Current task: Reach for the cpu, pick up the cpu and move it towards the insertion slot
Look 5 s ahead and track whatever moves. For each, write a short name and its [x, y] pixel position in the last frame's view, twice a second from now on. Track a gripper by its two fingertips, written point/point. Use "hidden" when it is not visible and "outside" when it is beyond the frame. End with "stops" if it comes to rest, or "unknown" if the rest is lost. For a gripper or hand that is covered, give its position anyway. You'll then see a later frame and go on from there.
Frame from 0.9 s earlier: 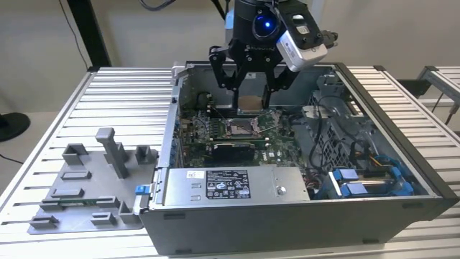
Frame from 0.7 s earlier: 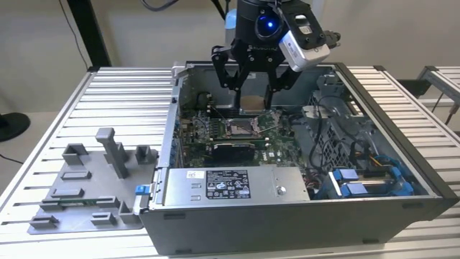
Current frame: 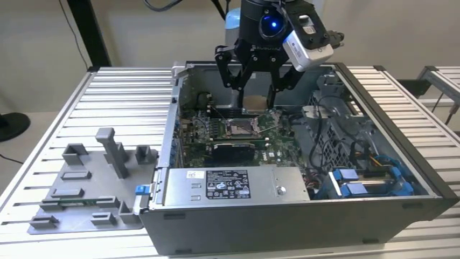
square CPU chip: [255, 104] [255, 104] [255, 103] [254, 100] [253, 96] [252, 92] [251, 88] [249, 83] [248, 78] [248, 74] [247, 71]
gripper: [258, 111]/[258, 111] [258, 111]/[258, 111] [258, 110]/[258, 110] [257, 108]/[257, 108] [256, 105]/[256, 105] [255, 100]/[255, 100] [254, 95]/[254, 95] [252, 89]/[252, 89] [251, 84]/[251, 84] [250, 79]/[250, 79] [249, 75]/[249, 75]

